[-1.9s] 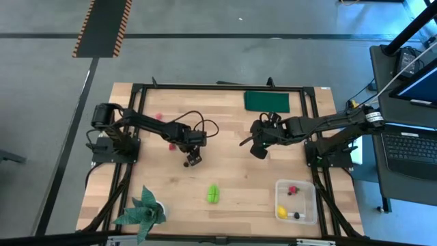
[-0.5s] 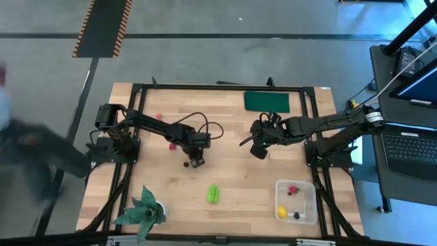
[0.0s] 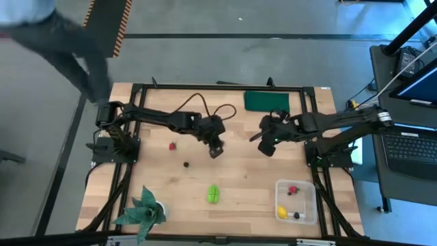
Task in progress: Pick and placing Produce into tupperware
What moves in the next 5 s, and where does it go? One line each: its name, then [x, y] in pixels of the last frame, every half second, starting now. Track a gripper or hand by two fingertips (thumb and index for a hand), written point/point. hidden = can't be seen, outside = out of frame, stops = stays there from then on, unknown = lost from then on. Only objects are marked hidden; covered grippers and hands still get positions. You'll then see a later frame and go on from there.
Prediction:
robot's left gripper: [222, 142]/[223, 145] [240, 143]/[241, 146] [246, 148]/[247, 151] [244, 148]/[245, 152] [244, 149]/[245, 156] [228, 124]/[229, 134] [200, 135]/[203, 144] [195, 145]/[198, 154] stops
robot's right gripper: [260, 134]/[264, 127] [263, 130]/[267, 123] [263, 130]/[267, 123] [263, 130]/[267, 123] [263, 130]/[267, 123] [260, 133]/[264, 126] [250, 142]/[250, 134] [241, 153]/[241, 146] [243, 150]/[243, 142] [244, 151]/[245, 141] [243, 154]/[245, 140]

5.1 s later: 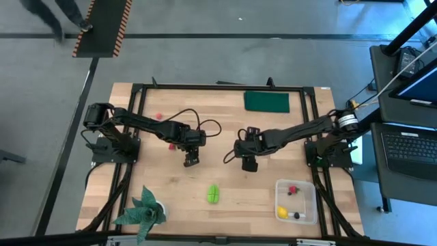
robot's right gripper: [243, 157]/[245, 143] [244, 161]/[245, 148] [243, 161]/[244, 149] [244, 158]/[244, 149] [244, 156]/[245, 150] [245, 156]/[245, 151] [250, 156]/[251, 151] [273, 173]/[276, 169] [288, 187]/[292, 183] [288, 199]/[292, 195] [287, 200]/[293, 195]

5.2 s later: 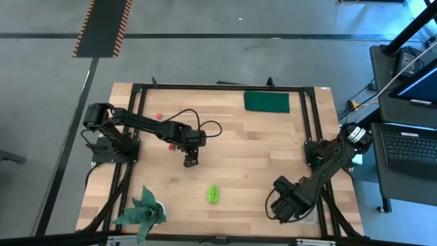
robot's left gripper: [195, 146]/[197, 155] [196, 146]/[198, 155] [196, 152]/[195, 162] [188, 158]/[184, 168] [190, 159]/[187, 168] [188, 160]/[185, 170] [189, 160]/[186, 170] [189, 159]/[187, 169] [188, 161]/[187, 165] [188, 161]/[188, 165] [209, 147]/[208, 152]
robot's right gripper: [287, 201]/[293, 195] [276, 173]/[283, 164] [250, 143]/[255, 133] [249, 137]/[254, 128] [249, 138]/[254, 128] [249, 138]/[254, 128] [249, 138]/[254, 128] [249, 138]/[254, 128] [249, 138]/[254, 129] [249, 138]/[254, 129] [252, 136]/[257, 126]

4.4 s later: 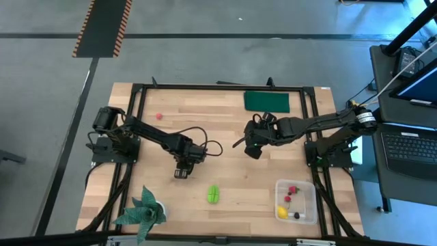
robot's left gripper: [188, 161]/[187, 165] [203, 150]/[203, 155] [230, 141]/[230, 146] [240, 152]/[241, 157] [241, 152]/[241, 159] [235, 148]/[236, 155] [206, 130]/[208, 138] [194, 137]/[195, 145] [189, 144]/[189, 152] stops
robot's right gripper: [249, 138]/[254, 129] [250, 137]/[255, 128] [260, 127]/[266, 118] [261, 126]/[267, 117] [261, 126]/[268, 118] [263, 127]/[269, 118] [255, 139]/[258, 128] [241, 154]/[243, 141] [238, 167]/[238, 155] [241, 165]/[235, 154] [239, 162]/[233, 151]

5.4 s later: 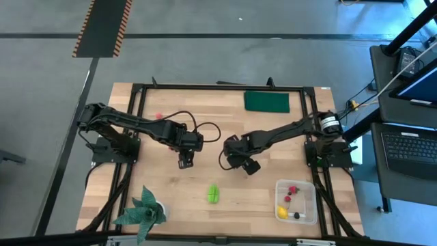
human hand: outside outside outside outside outside [79, 27]/[78, 31] [81, 30]/[81, 34] [80, 32]/[78, 36] [80, 31]/[79, 35] [81, 24]/[79, 29] [85, 7]/[82, 12]
robot's left gripper: [190, 145]/[191, 153] [190, 145]/[191, 153] [190, 145]/[191, 153] [190, 144]/[191, 152] [191, 139]/[192, 147] [195, 136]/[196, 144] [195, 138]/[196, 146] [195, 138]/[196, 146] [197, 138]/[198, 145] [197, 138]/[198, 146] [194, 137]/[196, 149]
robot's right gripper: [240, 164]/[233, 154] [240, 164]/[235, 157] [239, 162]/[236, 158] [243, 159]/[241, 155] [263, 164]/[265, 159] [283, 181]/[287, 177] [288, 196]/[293, 193] [288, 197]/[293, 193] [290, 205]/[296, 199] [263, 158]/[268, 150] [254, 137]/[259, 128]

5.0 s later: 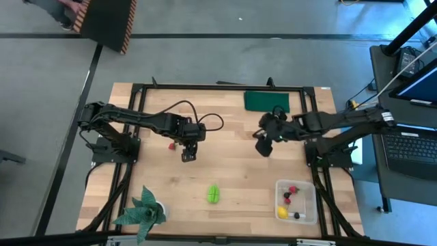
red strawberry: [173, 146] hidden hidden hidden hidden hidden hidden hidden [236, 139] [239, 143] [242, 147]
robot's left gripper: [194, 137]/[196, 149] [181, 138]/[184, 150] [171, 141]/[174, 152] [169, 141]/[172, 152] [171, 142]/[174, 152] [175, 145]/[176, 150] [186, 143]/[187, 148] [214, 134]/[214, 139] [235, 137]/[236, 142] [250, 146]/[251, 150] [246, 148]/[247, 153]
robot's right gripper: [254, 137]/[259, 128] [246, 132]/[250, 123] [245, 133]/[249, 124] [244, 137]/[248, 128] [243, 137]/[247, 128] [244, 137]/[248, 128] [244, 137]/[248, 128] [249, 129]/[253, 120] [262, 120]/[266, 112] [263, 123]/[267, 114] [264, 123]/[268, 115]

